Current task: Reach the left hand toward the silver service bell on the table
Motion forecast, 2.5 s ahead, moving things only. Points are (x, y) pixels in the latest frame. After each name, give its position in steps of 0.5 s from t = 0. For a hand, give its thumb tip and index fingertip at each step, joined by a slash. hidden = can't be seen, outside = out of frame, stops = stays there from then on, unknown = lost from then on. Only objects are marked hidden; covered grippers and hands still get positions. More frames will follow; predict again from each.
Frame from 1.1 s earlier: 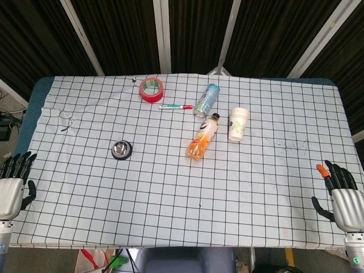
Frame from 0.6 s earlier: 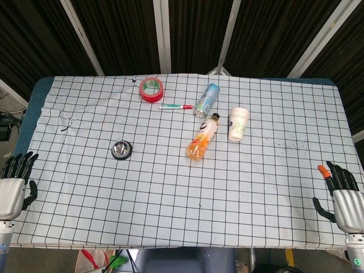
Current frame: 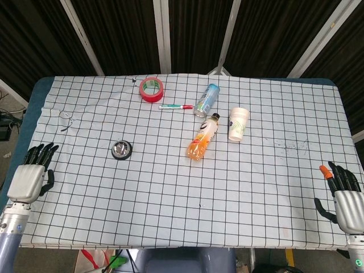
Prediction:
left robot hand: (50, 171)/(58, 146) (86, 154)/(96, 133) (118, 153)/(127, 134) (131, 153)/(139, 136) (111, 152)/(119, 132) (42, 169)/(46, 142)
right robot hand: (316, 199)/(321, 167) (318, 198)/(324, 166) (322, 198)/(329, 165) (325, 199)/(334, 165) (324, 199)/(332, 166) (322, 199)/(330, 166)

